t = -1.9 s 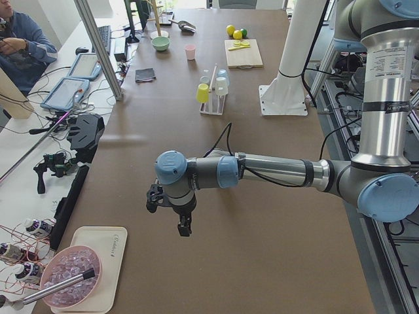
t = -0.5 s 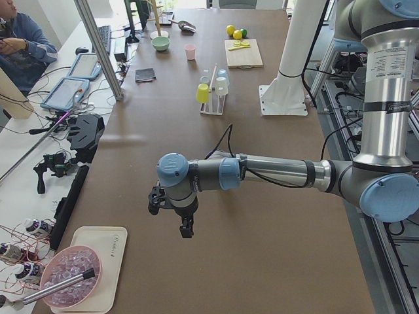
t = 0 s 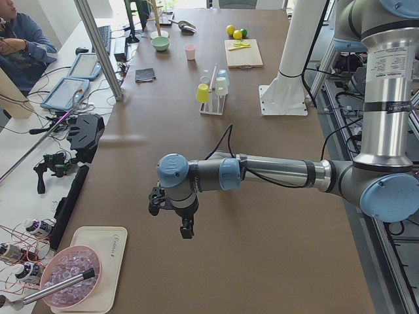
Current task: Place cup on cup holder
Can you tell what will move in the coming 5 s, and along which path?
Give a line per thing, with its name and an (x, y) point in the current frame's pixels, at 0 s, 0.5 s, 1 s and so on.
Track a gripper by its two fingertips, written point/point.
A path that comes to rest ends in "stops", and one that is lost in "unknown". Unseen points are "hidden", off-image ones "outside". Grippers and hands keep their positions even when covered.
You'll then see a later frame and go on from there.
robot's left gripper: (191, 234)/(194, 210) (192, 235)/(195, 211) (192, 236)/(195, 212) (192, 235)/(194, 211) (190, 234)/(193, 210) (194, 235)/(197, 211) (194, 234)/(197, 209) (192, 232)/(195, 208) (184, 210)/(188, 190) (180, 181)/(188, 166) (189, 163)/(201, 150)
robot's right gripper: (210, 8)/(209, 2) (210, 8)/(209, 2) (209, 7)/(208, 2) (209, 7)/(208, 2) (208, 7)/(207, 1) (205, 7)/(204, 2) (199, 15)/(197, 9) (190, 25)/(188, 19) (181, 37)/(180, 31) (173, 44)/(172, 37) (173, 54)/(173, 47)

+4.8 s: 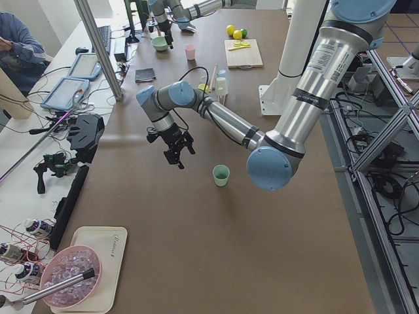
robot's left gripper: (184, 168)/(194, 154) (195, 162)/(208, 151) (201, 167)/(215, 156) (205, 172)/(219, 161) (209, 175)/(223, 164) (210, 178)/(225, 168) (210, 180)/(226, 171) (210, 180)/(226, 171) (211, 180)/(227, 171) (213, 181)/(229, 172) (214, 183)/(229, 174)
robot's right gripper: (172, 50)/(172, 43) (176, 57)/(176, 50) (178, 57)/(177, 50) (181, 56)/(179, 49) (184, 58)/(182, 51) (186, 59)/(184, 53) (188, 60)/(186, 53) (189, 60)/(187, 53) (190, 60)/(188, 54) stops

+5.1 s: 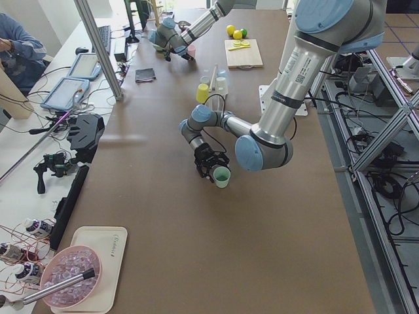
green cup: (221, 177) (222, 177) (222, 177) (216, 174) (206, 167) (195, 161) (195, 137) (196, 110) (209, 92) (219, 87) (219, 83)
pink cup: (190, 52) (185, 46) (181, 41) (177, 39) (172, 42) (168, 45) (168, 42) (169, 37) (174, 40) (178, 42) (184, 46)
robot's left gripper: (214, 183)/(230, 174) (217, 183)/(231, 174) (220, 183)/(231, 176) (212, 183)/(223, 176) (198, 178)/(210, 172) (187, 167)/(200, 163) (187, 147)/(198, 142) (192, 121)/(203, 117) (204, 99)/(214, 94) (213, 97)/(222, 91) (215, 88)/(224, 84)
robot's right gripper: (193, 60)/(190, 53) (192, 58)/(190, 53) (185, 50)/(183, 46) (176, 43)/(174, 40) (172, 45)/(169, 41) (169, 53)/(165, 48) (165, 50)/(162, 46) (166, 43)/(163, 40) (172, 45)/(168, 43) (175, 45)/(170, 43) (182, 51)/(175, 50)

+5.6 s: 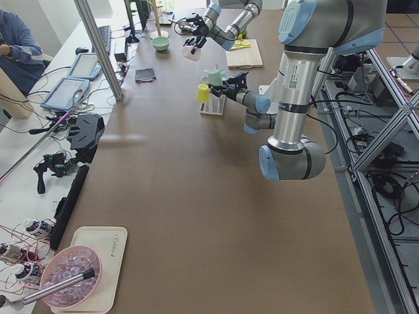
green cup: (215, 78) (217, 76) (219, 75) (220, 77) (221, 78) (221, 80) (221, 83) (221, 88) (221, 93) hidden hidden
pink cup: (192, 53) (194, 57) (196, 62) (199, 64) (201, 65) (203, 67) (204, 67) (204, 67) (205, 66) (205, 68) (206, 72)
robot's left gripper: (209, 85)/(217, 81) (210, 84)/(217, 80) (213, 82)/(221, 78) (217, 85)/(225, 80) (216, 86)/(224, 82) (215, 88)/(222, 83) (214, 89)/(222, 84) (213, 91)/(224, 84) (212, 91)/(223, 84) (212, 86)/(223, 80) (197, 100)/(209, 94)
robot's right gripper: (190, 54)/(182, 54) (194, 57)/(186, 58) (195, 62)/(187, 63) (197, 68)/(188, 68) (202, 66)/(193, 68) (203, 67)/(194, 69) (204, 67)/(195, 68) (204, 66)/(195, 68) (204, 66)/(196, 68) (207, 63)/(195, 66) (202, 59)/(190, 61)

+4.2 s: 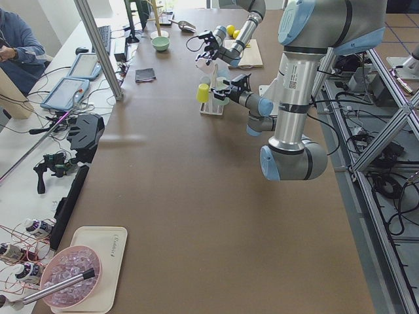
pink cup: (205, 66) (206, 70) (206, 74) stops
robot's left gripper: (211, 89)/(223, 82) (208, 89)/(220, 83) (187, 116)/(199, 108) (175, 161)/(182, 146) (179, 212)/(181, 190) (185, 228)/(184, 204) (193, 236)/(191, 212) (196, 239)/(193, 214) stops
robot's right gripper: (205, 65)/(196, 67) (206, 62)/(194, 65) (192, 54)/(181, 54) (172, 48)/(164, 46) (165, 51)/(161, 45) (171, 54)/(169, 47) (181, 45)/(179, 36) (188, 25)/(185, 16) (201, 13)/(199, 5) (207, 7)/(208, 1) (206, 8)/(207, 2)

